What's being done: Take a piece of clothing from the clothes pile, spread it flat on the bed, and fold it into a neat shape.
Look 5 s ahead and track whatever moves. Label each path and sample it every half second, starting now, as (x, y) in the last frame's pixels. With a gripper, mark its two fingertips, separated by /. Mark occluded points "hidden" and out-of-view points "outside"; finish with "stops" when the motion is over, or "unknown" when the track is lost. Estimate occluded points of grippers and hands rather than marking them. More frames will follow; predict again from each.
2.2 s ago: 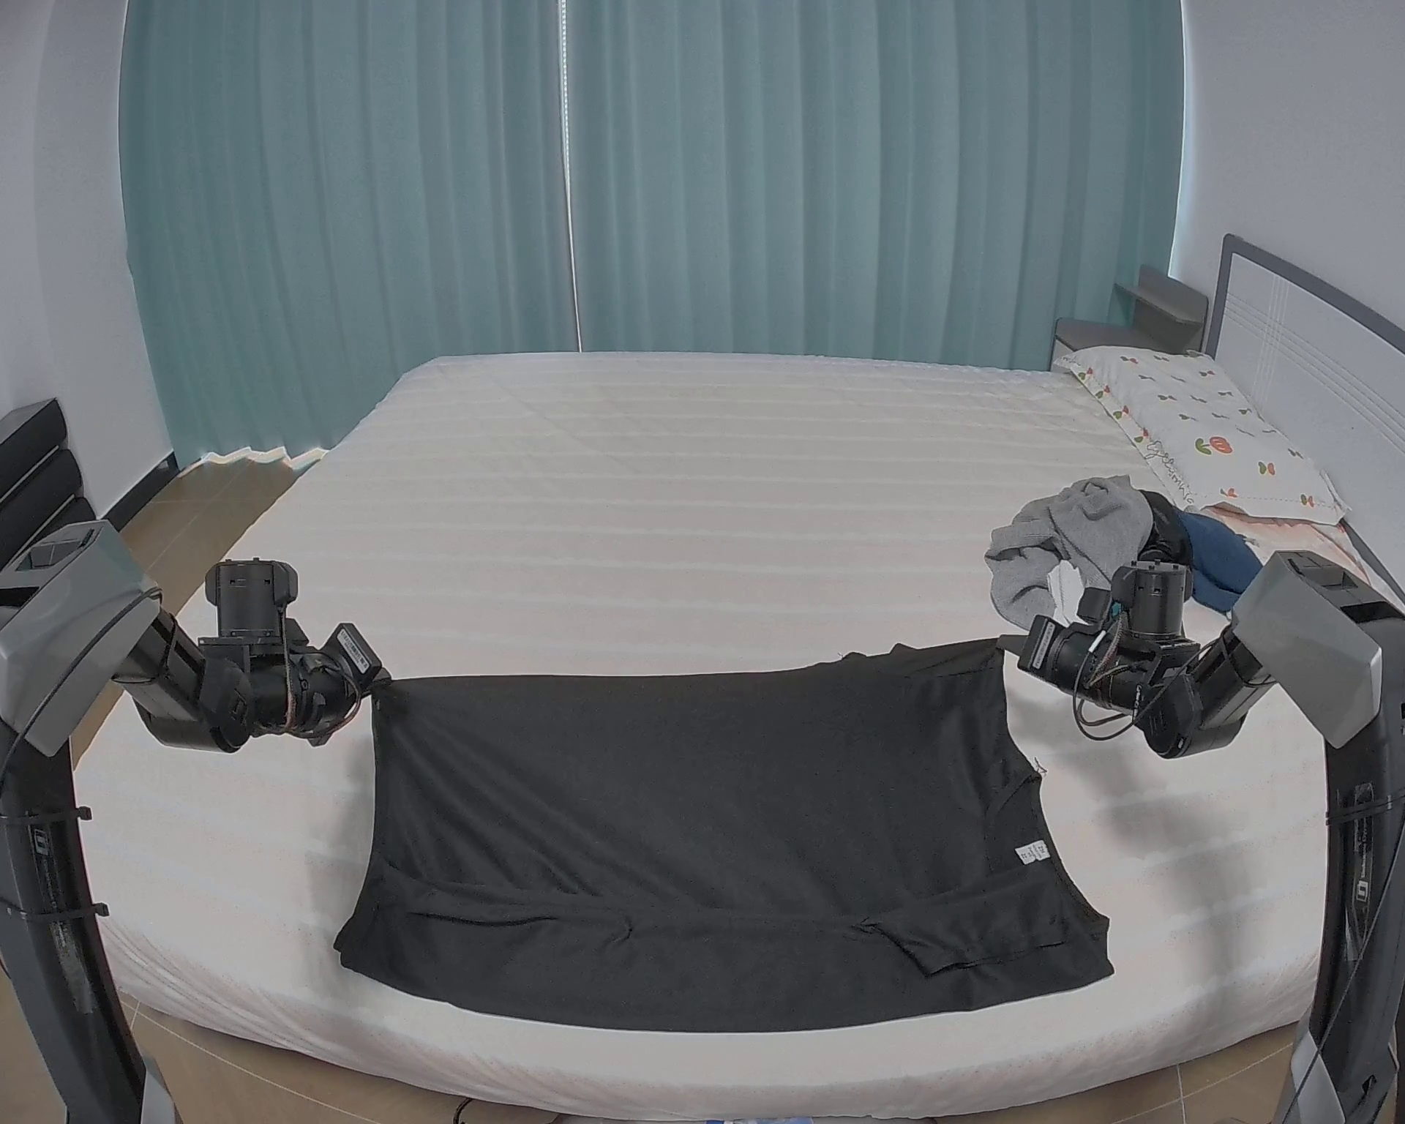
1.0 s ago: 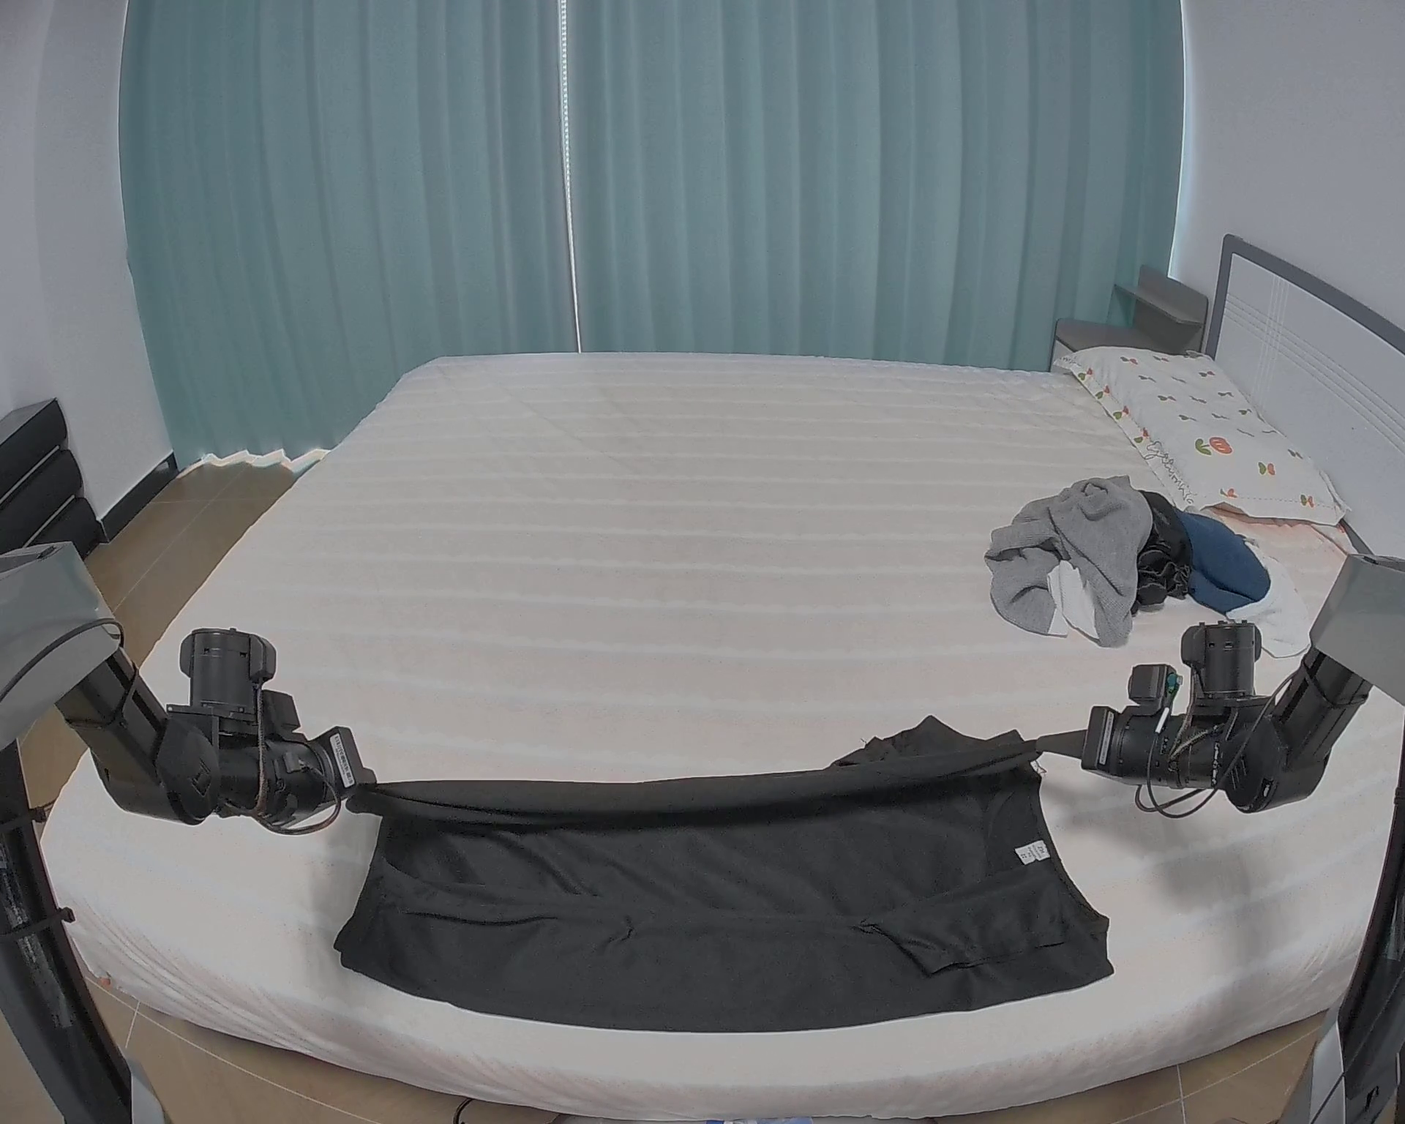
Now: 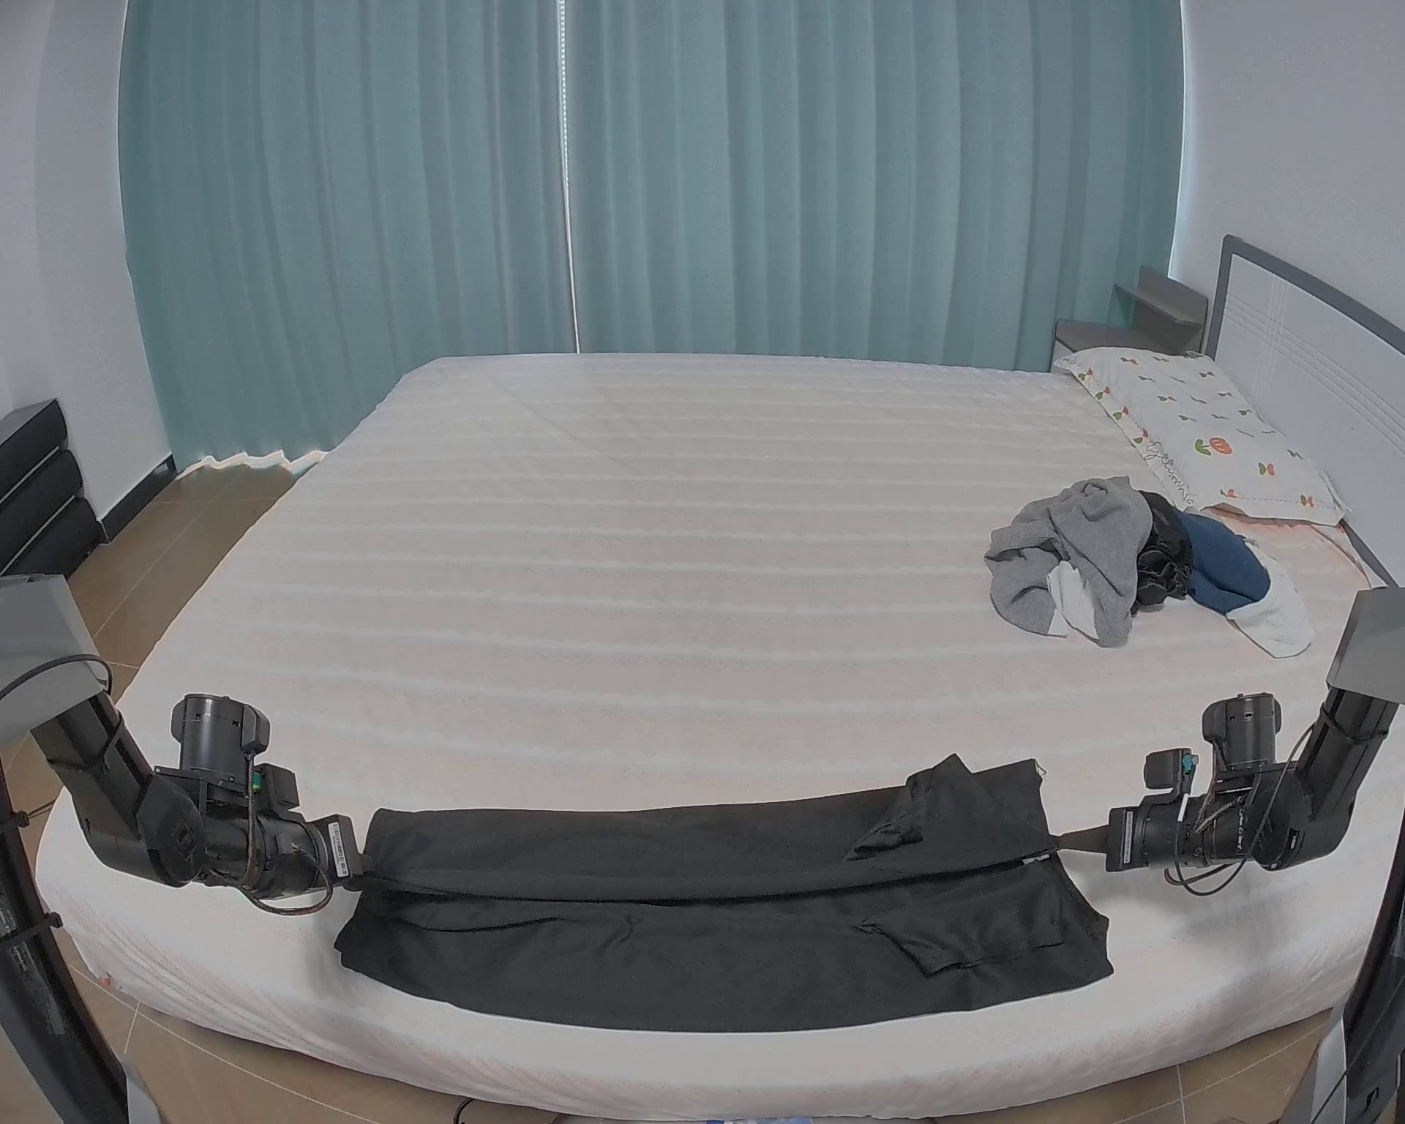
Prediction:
black shirt: (731, 904) (730, 892) (728, 880) (727, 867) (727, 869) (727, 869) (726, 862) (722, 848) (723, 844) (726, 867) (731, 901)
robot's left gripper: (364, 865)/(369, 863) (371, 685)/(375, 682) (386, 673)/(389, 670) (389, 701)/(393, 698) (393, 711)/(397, 707) (395, 707)/(399, 703) (392, 700)/(396, 697) (380, 687)/(384, 683) (377, 684)/(381, 681) (369, 738)/(374, 736) (371, 845)/(376, 844)
robot's right gripper: (1065, 829)/(1068, 829) (1066, 672)/(1070, 673) (1046, 657)/(1049, 659) (954, 638)/(1011, 671) (889, 650)/(948, 678) (900, 678)/(924, 689) (947, 659)/(950, 661) (990, 630)/(993, 632) (1013, 647)/(1016, 649) (1046, 727)/(1049, 728) (1061, 833)/(1064, 833)

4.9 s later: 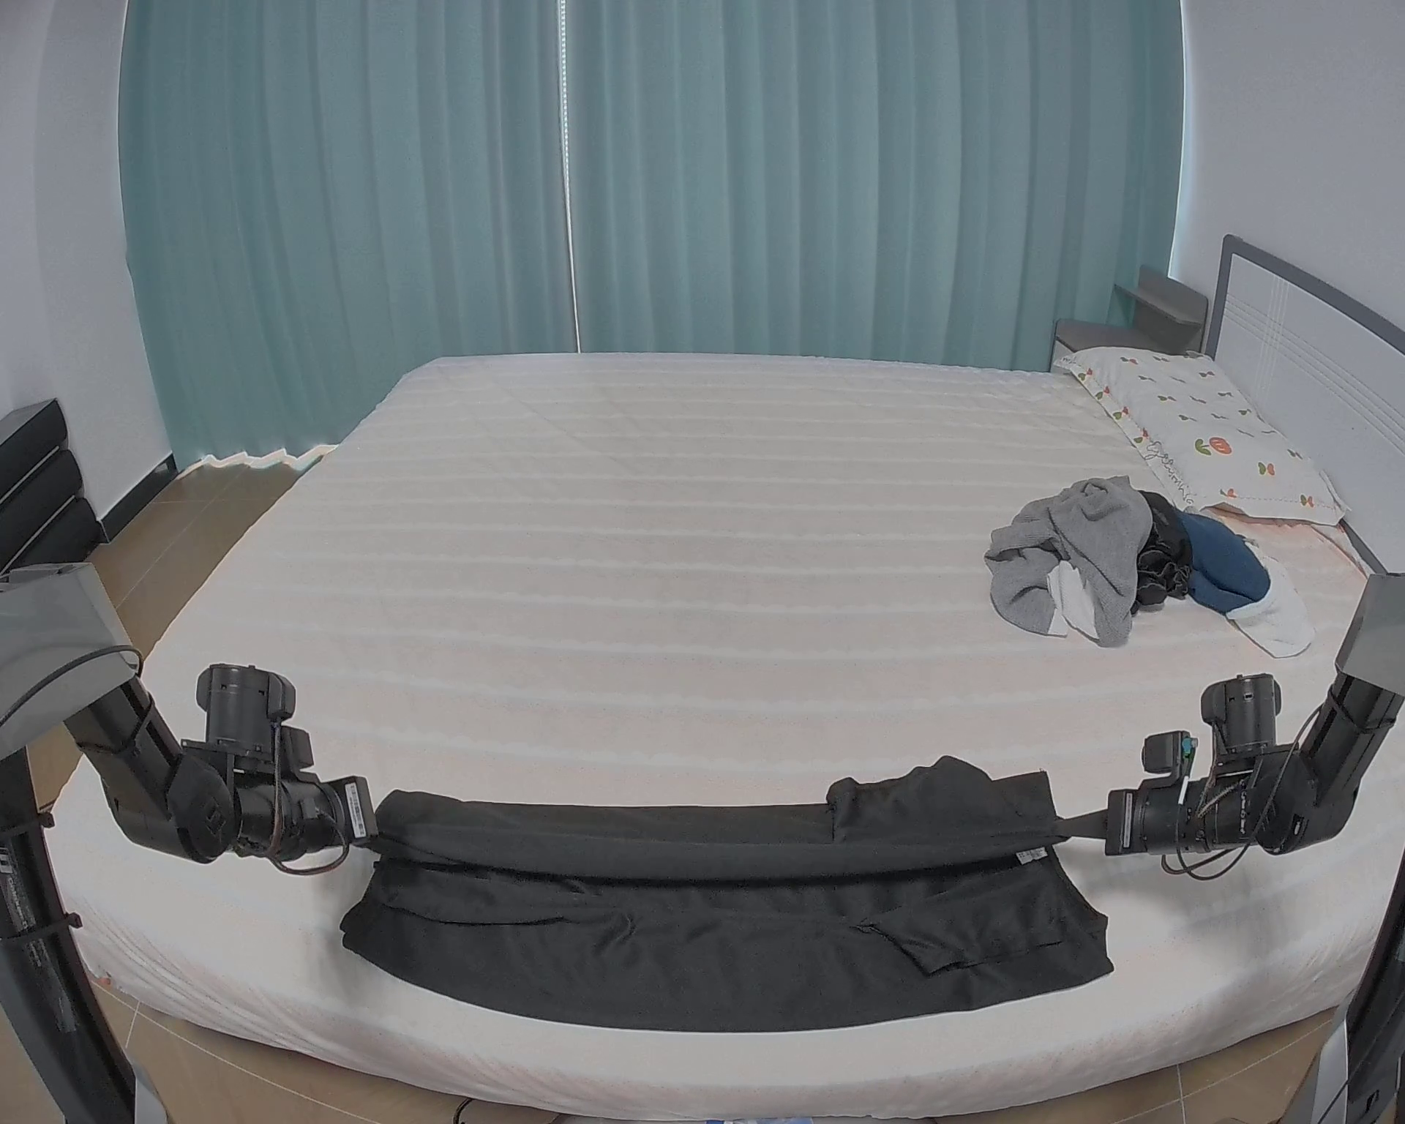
robot's left gripper: (367, 830)/(372, 829) (376, 872)/(396, 869) (339, 854)/(421, 823) (359, 808)/(426, 758) (390, 810)/(401, 801) (376, 781)/(379, 777) (372, 785)/(375, 782) (373, 788)/(376, 785) (351, 815)/(393, 765) (333, 886)/(388, 819) (365, 821)/(367, 817)
robot's right gripper: (1061, 824)/(1064, 824) (1053, 848)/(1065, 847) (1040, 789)/(1089, 816) (1039, 763)/(1080, 815) (1034, 777)/(1076, 828) (1026, 751)/(1068, 808) (1024, 758)/(1041, 776) (1039, 763)/(1041, 765) (1031, 727)/(1066, 781) (1035, 727)/(1074, 794) (1022, 745)/(1064, 815)

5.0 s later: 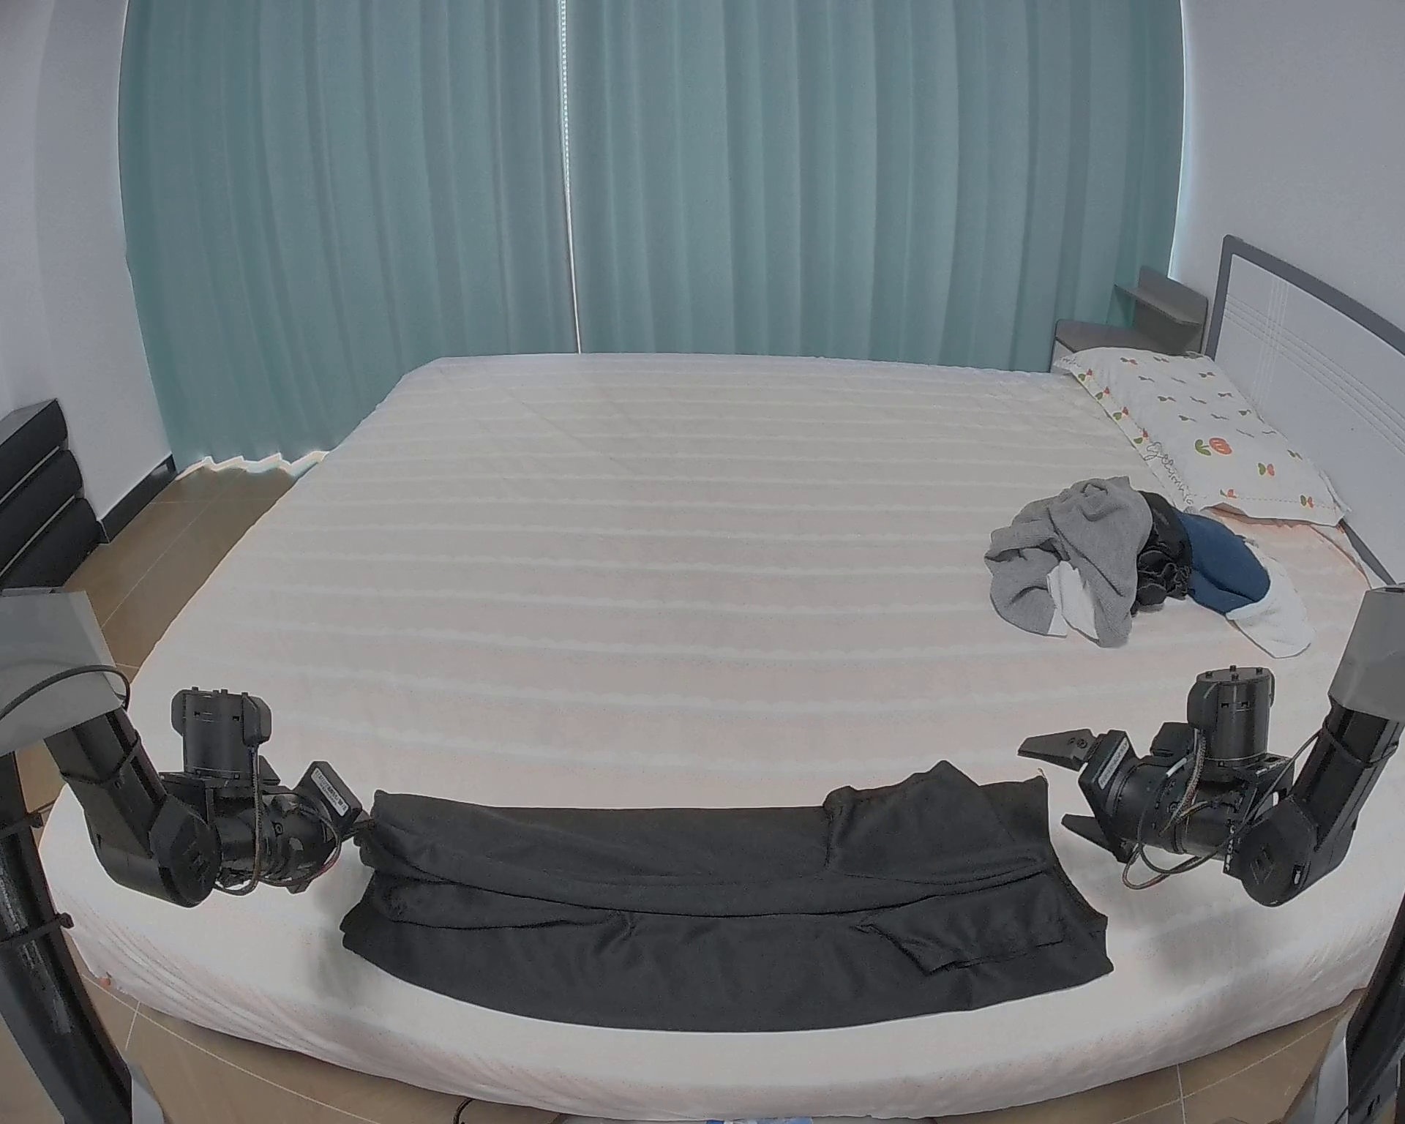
black shirt: (729, 904) (728, 903) (727, 902) (727, 902) (727, 902) (705, 882) (705, 882) (710, 886) stops
robot's left gripper: (365, 821)/(367, 817) (342, 788)/(344, 784) (341, 788)/(344, 784) (342, 789)/(345, 785) (342, 783)/(345, 779) (340, 671)/(342, 667) (345, 696)/(348, 692) (357, 718)/(360, 714) (359, 723)/(362, 719) (357, 720)/(360, 716) (359, 697)/(362, 693)
robot's right gripper: (1022, 745)/(1064, 815) (992, 793)/(1049, 859) (994, 813)/(1058, 871) (986, 813)/(1049, 869) (1016, 834)/(1020, 837) (1036, 677)/(1038, 681) (1020, 756)/(1032, 769) (968, 782)/(1032, 839) (936, 821)/(1011, 858) (987, 848)/(991, 850) (1023, 757)/(1027, 760)

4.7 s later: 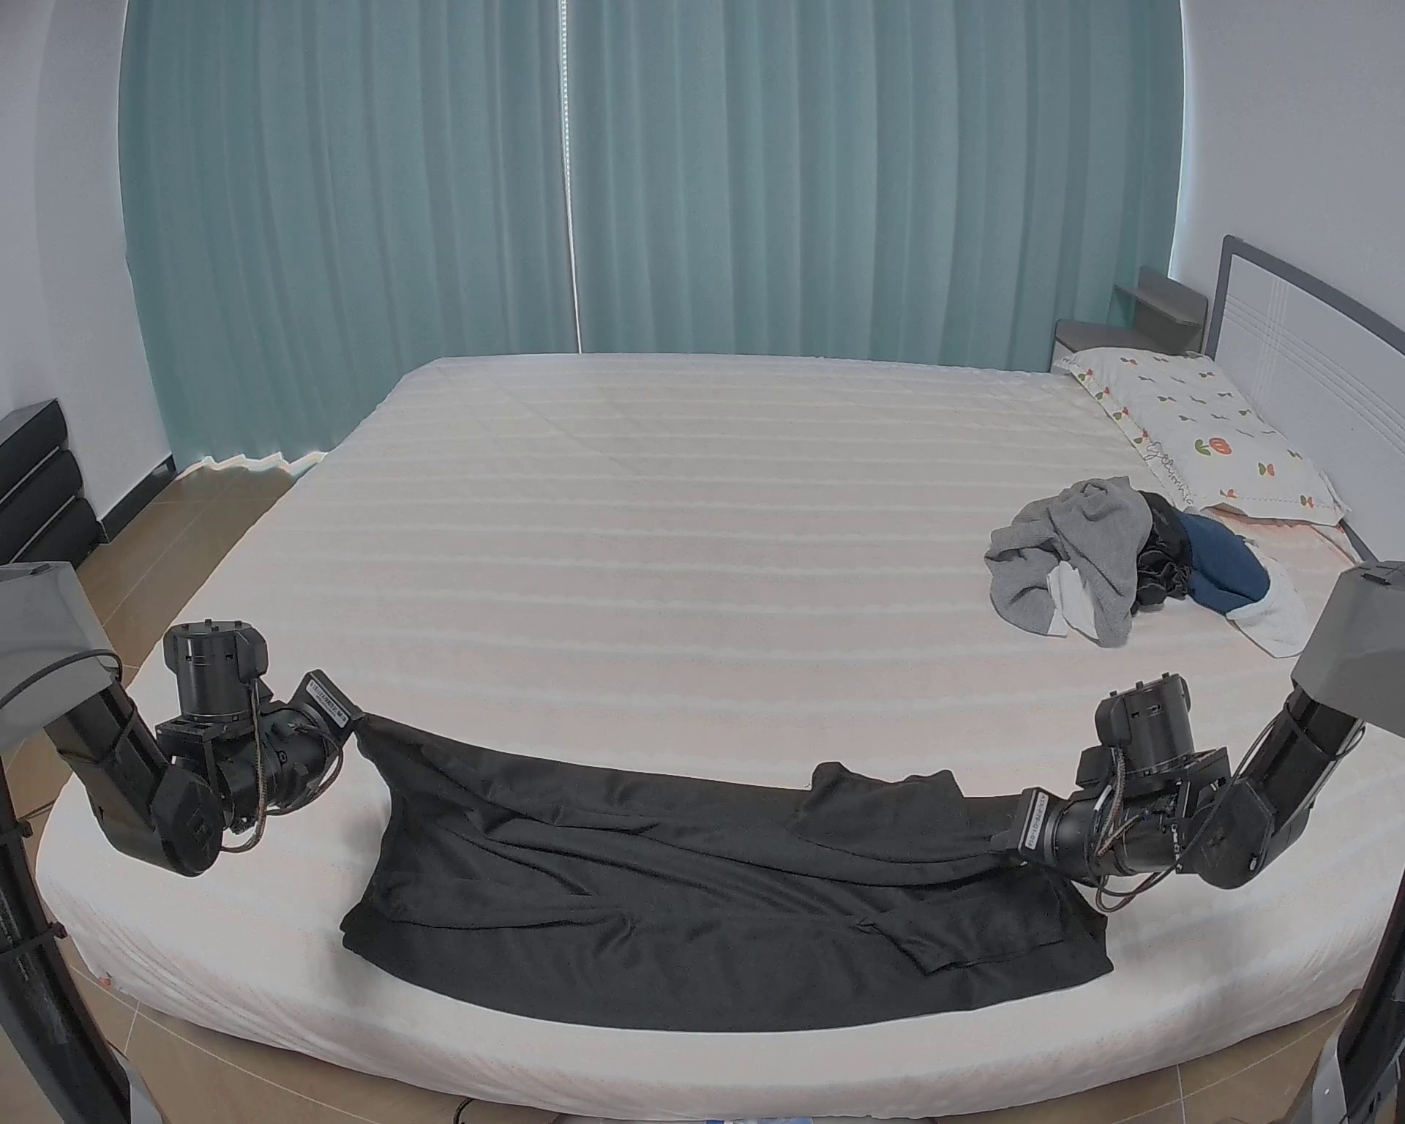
black shirt: (711, 887) (716, 889) (722, 891) (727, 893) (726, 880) (725, 866) (724, 852) (728, 885) (731, 897) stops
robot's left gripper: (357, 719)/(359, 715) (349, 637)/(352, 633) (349, 725)/(352, 722) (352, 834)/(357, 833) (365, 866)/(369, 865) (362, 820)/(366, 819) (364, 705)/(367, 702) (360, 809)/(364, 807) (371, 862)/(376, 861) (328, 865)/(408, 836) (350, 791)/(414, 740)
robot's right gripper: (999, 827)/(1003, 829) (1031, 671)/(1034, 674) (1052, 705)/(1055, 708) (1056, 808)/(1060, 809) (1048, 831)/(1052, 833) (1069, 750)/(1073, 753) (1064, 666)/(1067, 669) (1067, 789)/(1071, 791) (1055, 829)/(1061, 831) (1032, 793)/(1094, 827) (1053, 750)/(1094, 812)

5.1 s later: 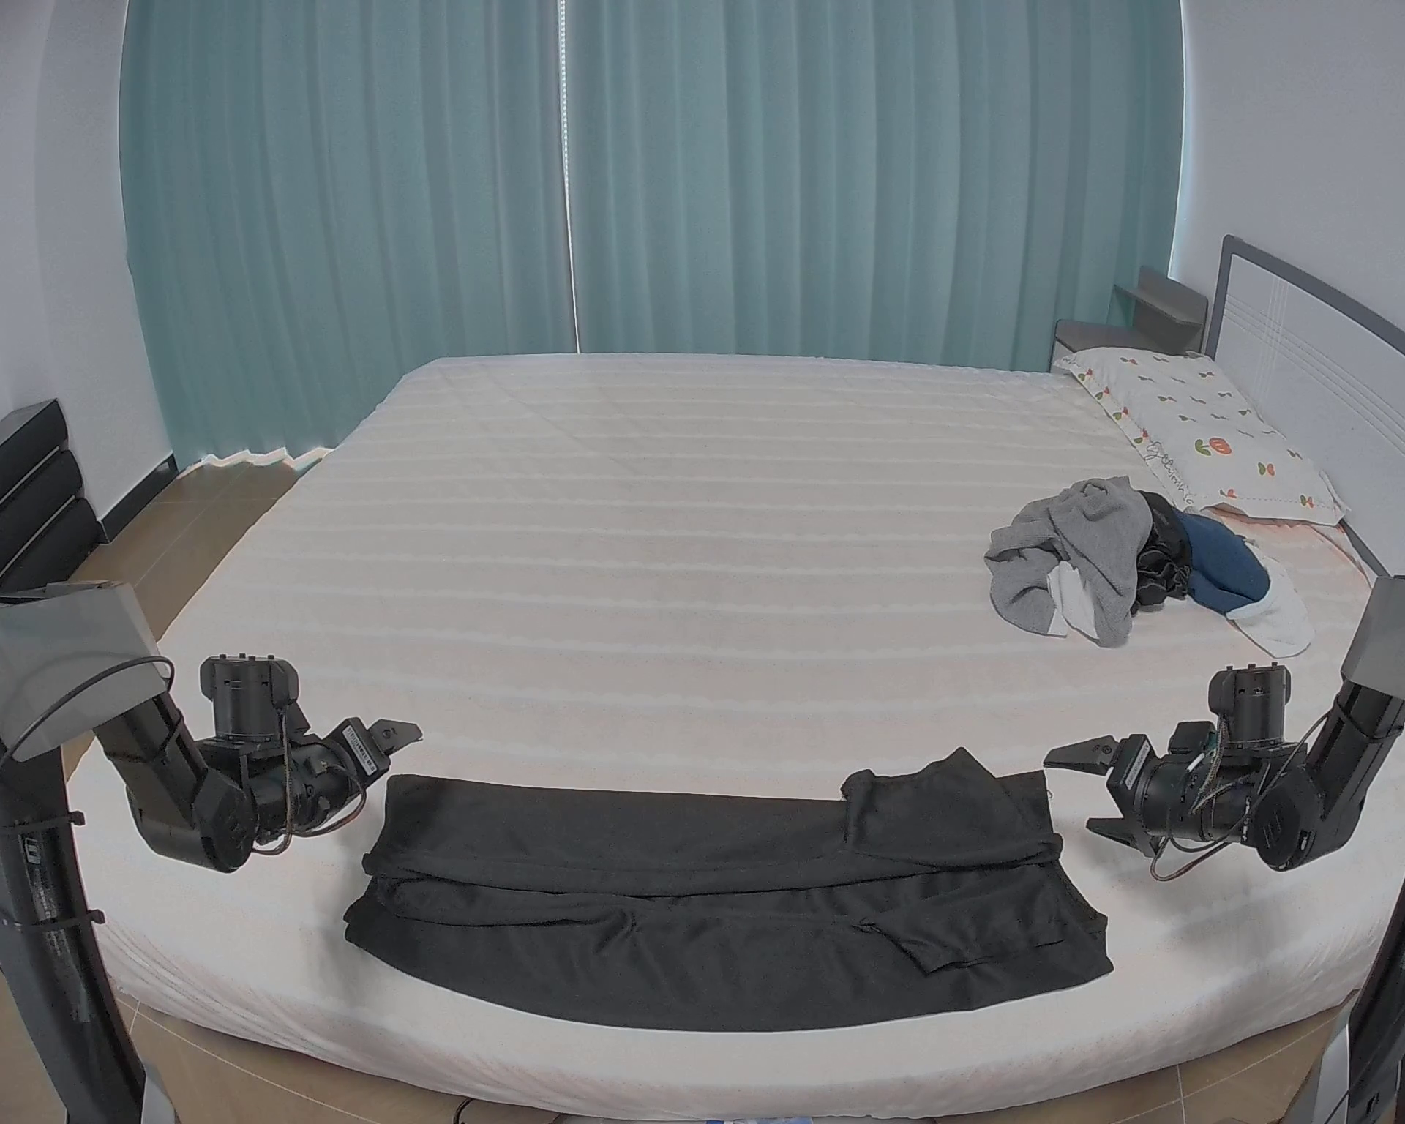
robot's left gripper: (359, 782)/(422, 732) (399, 757)/(402, 754) (382, 747)/(385, 744) (375, 853)/(405, 824) (379, 917)/(457, 885) (391, 922)/(468, 891) (385, 912)/(453, 882) (397, 875)/(401, 873) (383, 851)/(387, 848) (373, 863)/(402, 842) (352, 877)/(418, 829)
robot's right gripper: (1053, 749)/(1092, 813) (1053, 761)/(1090, 825) (1057, 762)/(1094, 827) (1056, 772)/(1093, 837) (1056, 774)/(1093, 837) (1056, 777)/(1093, 839) (1056, 777)/(1092, 840) (1055, 778)/(1092, 840) (1051, 780)/(1088, 843) (1048, 785)/(1088, 843) (1013, 835)/(1065, 868)

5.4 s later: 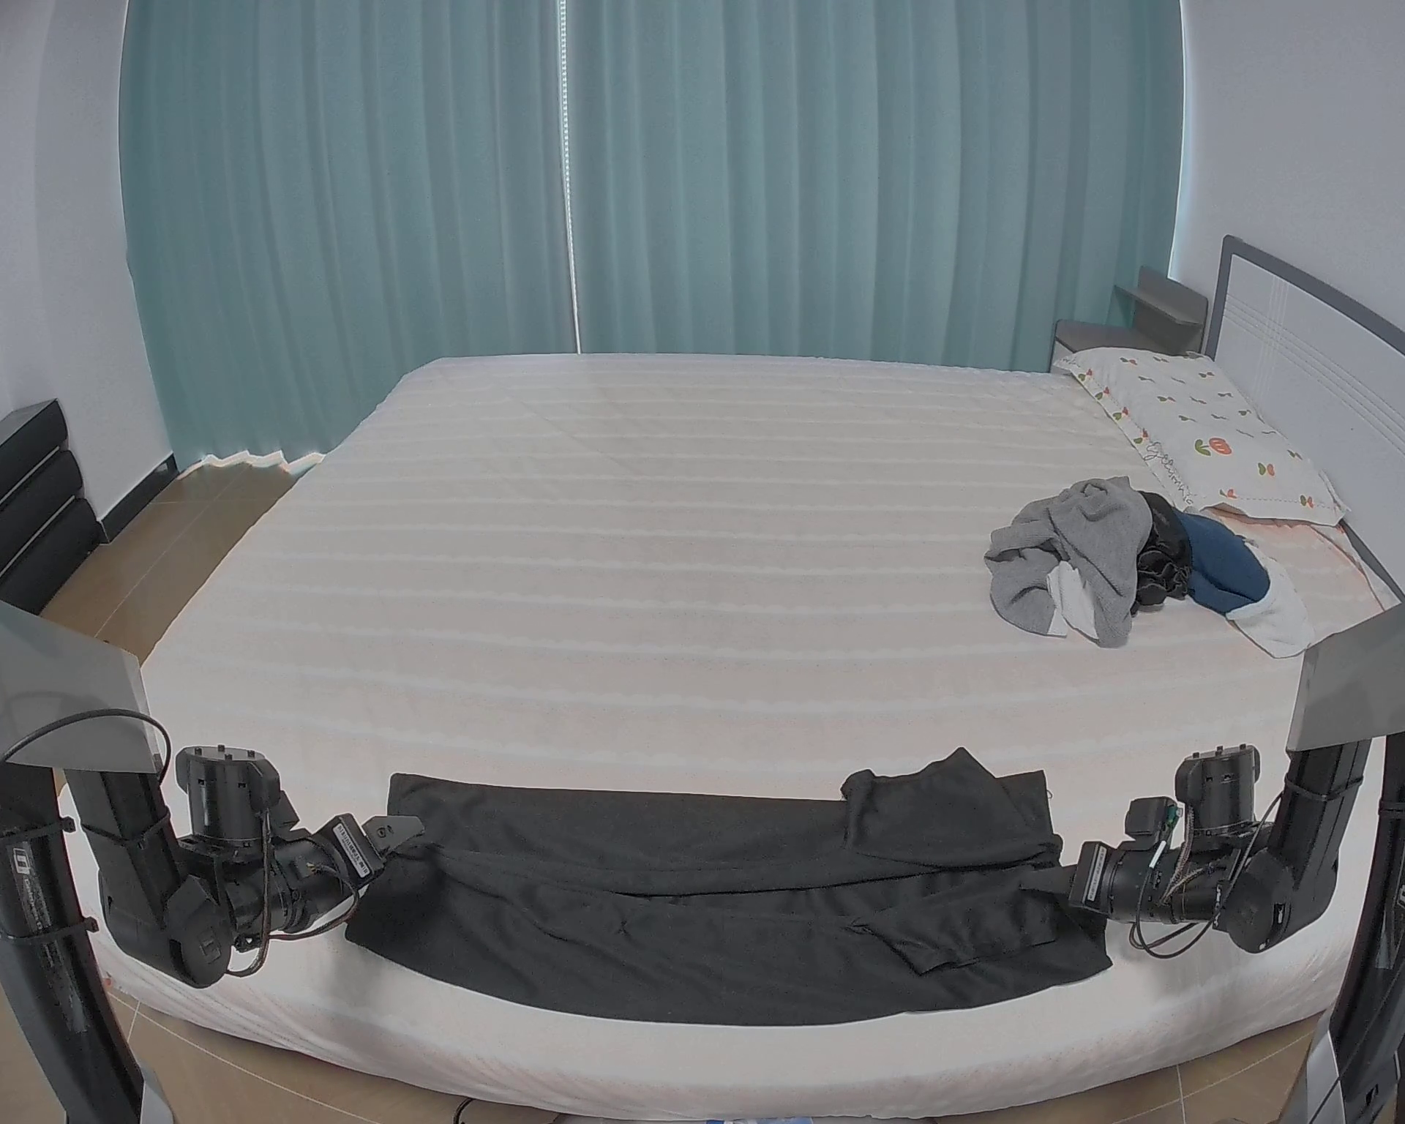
robot's left gripper: (351, 874)/(417, 827) (351, 874)/(417, 827) (350, 885)/(419, 843) (343, 873)/(409, 828) (339, 918)/(411, 891) (343, 934)/(399, 912) (353, 947)/(357, 946) (330, 954)/(372, 941) (321, 897)/(392, 868) (358, 859)/(436, 850) (373, 871)/(454, 870)
robot's right gripper: (1032, 874)/(1039, 877) (1045, 845)/(1047, 846) (1053, 830)/(1055, 832) (1033, 818)/(1074, 851) (1058, 788)/(1096, 834) (1066, 784)/(1102, 833) (1066, 785)/(1102, 834) (1067, 784)/(1102, 833) (1069, 776)/(1101, 828) (1066, 775)/(1094, 831) (1061, 782)/(1089, 837)

